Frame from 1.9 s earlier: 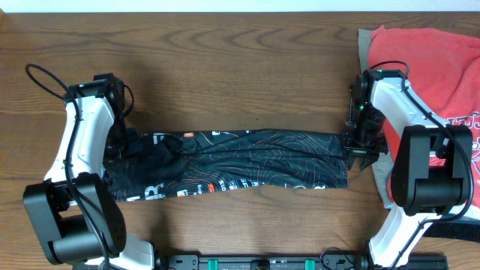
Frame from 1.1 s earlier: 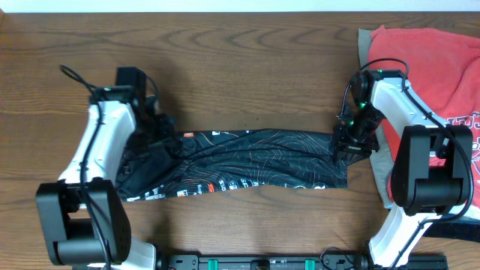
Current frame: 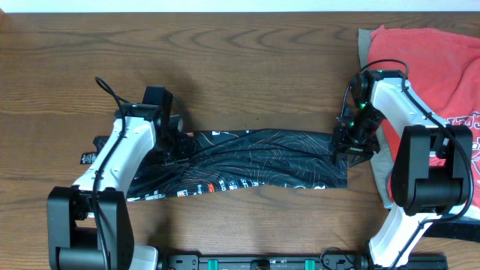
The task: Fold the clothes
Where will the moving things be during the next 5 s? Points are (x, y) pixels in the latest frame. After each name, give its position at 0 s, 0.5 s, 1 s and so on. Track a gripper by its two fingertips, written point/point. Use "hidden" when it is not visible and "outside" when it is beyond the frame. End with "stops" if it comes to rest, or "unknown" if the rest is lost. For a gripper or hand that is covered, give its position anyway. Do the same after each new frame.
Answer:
black printed jersey: (219, 162) (219, 162) (219, 162) (217, 163) (216, 163) (216, 163) (216, 163) (215, 163) (212, 163) (204, 164) (201, 164)
robot's left gripper: (173, 165)/(187, 164) (161, 161)/(177, 159) (159, 170)/(175, 167) (149, 171)/(166, 166) (142, 172)/(165, 165) (135, 164)/(163, 156) (135, 165)/(163, 157) (135, 169)/(163, 161) stops
robot's right gripper: (335, 163)/(349, 166) (334, 170)/(348, 173) (343, 174)/(343, 174) (349, 174)/(354, 174) (343, 165)/(354, 167) (331, 164)/(349, 166) (332, 168)/(332, 168) (352, 152)/(352, 152) (306, 144)/(306, 144) (262, 154)/(262, 154) (248, 157)/(248, 157)

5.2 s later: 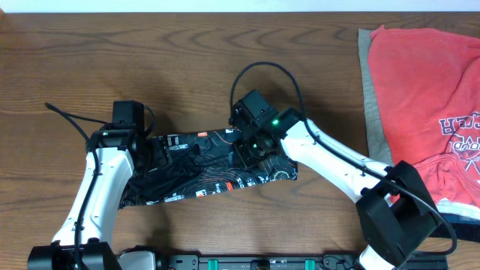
robot's left gripper: (135, 170)/(163, 161) (135, 170)/(163, 161) (135, 170)/(163, 161) (135, 170)/(163, 161) (135, 170)/(163, 161) (134, 170)/(164, 162) (117, 174)/(149, 162) (106, 185)/(135, 169) (109, 180)/(137, 165) (107, 173)/(136, 159) (116, 168)/(133, 159)
robot's right gripper: (233, 162)/(249, 155) (248, 152)/(265, 147) (249, 157)/(261, 155) (252, 159)/(263, 159) (245, 148)/(245, 148) (229, 152)/(242, 149) (266, 154)/(283, 151) (275, 153)/(292, 151) (277, 156)/(295, 154) (279, 158)/(296, 155) (284, 160)/(301, 158)

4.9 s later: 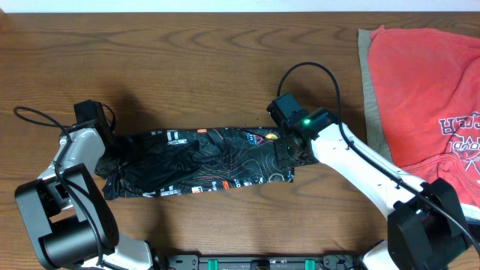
black printed jersey: (197, 161) (193, 160) (197, 161) (211, 161) (225, 160) (236, 160) (239, 160) (240, 160) stops
robot's left gripper: (114, 169)/(134, 159) (123, 163)/(124, 163) (127, 155)/(128, 154) (188, 145)/(190, 145) (215, 139)/(216, 139) (226, 144)/(227, 144) (227, 144)/(228, 144) (230, 141)/(231, 140) (249, 145)/(250, 145) (256, 144)/(271, 143) (209, 134)/(227, 131)
robot's right gripper: (283, 160)/(300, 158) (290, 159)/(308, 157) (314, 149)/(332, 150) (320, 148)/(339, 148) (320, 149)/(339, 149) (320, 149)/(338, 149) (302, 147)/(309, 146) (288, 159)/(294, 158) (288, 160)/(294, 159) (285, 161)/(297, 159) (295, 134)/(311, 133)

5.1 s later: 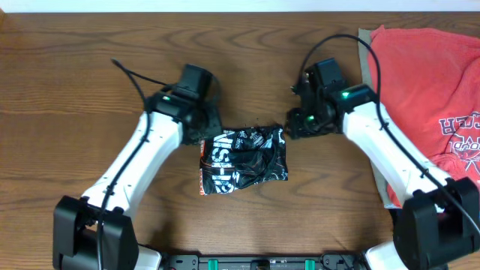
black printed jersey: (242, 159) (242, 159) (242, 159) (242, 159) (242, 159) (242, 160) (243, 160) (243, 160) (243, 160) (249, 158) (253, 156)
robot's left gripper: (199, 132)/(217, 128) (193, 141)/(211, 137) (196, 151)/(213, 146) stops
robot's right gripper: (283, 130)/(298, 128) (242, 157)/(253, 152) (282, 174)/(286, 173) (274, 164)/(281, 162) (242, 166)/(254, 160) (246, 167)/(246, 167) (286, 184)/(299, 183) (255, 149)/(271, 145) (250, 149)/(264, 143) (281, 125)/(295, 122) (286, 141)/(306, 139)

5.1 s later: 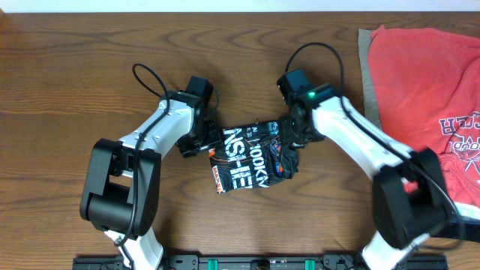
black printed jersey: (253, 156) (255, 156) (257, 155) (257, 155) (255, 153) (245, 144) (165, 100) (88, 104) (73, 107) stops
robot's left gripper: (195, 152)/(214, 148) (195, 152)/(214, 148) (194, 150)/(220, 147) (211, 139)/(241, 141) (204, 143)/(233, 146) (216, 134)/(217, 134) (125, 96)/(126, 96) (36, 140)/(51, 122) (59, 119)/(84, 94) (166, 139)/(199, 134) (173, 174)/(209, 177)
robot's right gripper: (285, 138)/(306, 136) (278, 162)/(297, 158) (297, 164)/(319, 162) (300, 158)/(323, 156) (307, 157)/(331, 157) (310, 158)/(333, 157) (310, 158)/(333, 158) (310, 158)/(333, 157) (298, 147)/(332, 149) (315, 143)/(350, 152) (327, 159)/(364, 168)

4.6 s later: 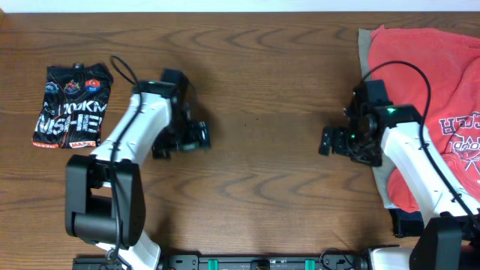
robot's left gripper: (170, 156)/(204, 152) (174, 168)/(211, 173) (139, 166)/(183, 168) (131, 169)/(175, 171) (131, 169)/(175, 171) (131, 170)/(175, 171) (131, 170)/(175, 171) (131, 170)/(175, 171) (131, 170)/(175, 171) (129, 170)/(174, 171) (114, 183)/(155, 174)
robot's right gripper: (320, 150)/(355, 159) (330, 158)/(367, 166) (342, 169)/(381, 172) (342, 173)/(382, 176) (343, 173)/(382, 176) (355, 174)/(396, 177) (352, 147)/(396, 144) (346, 152)/(388, 147) stops

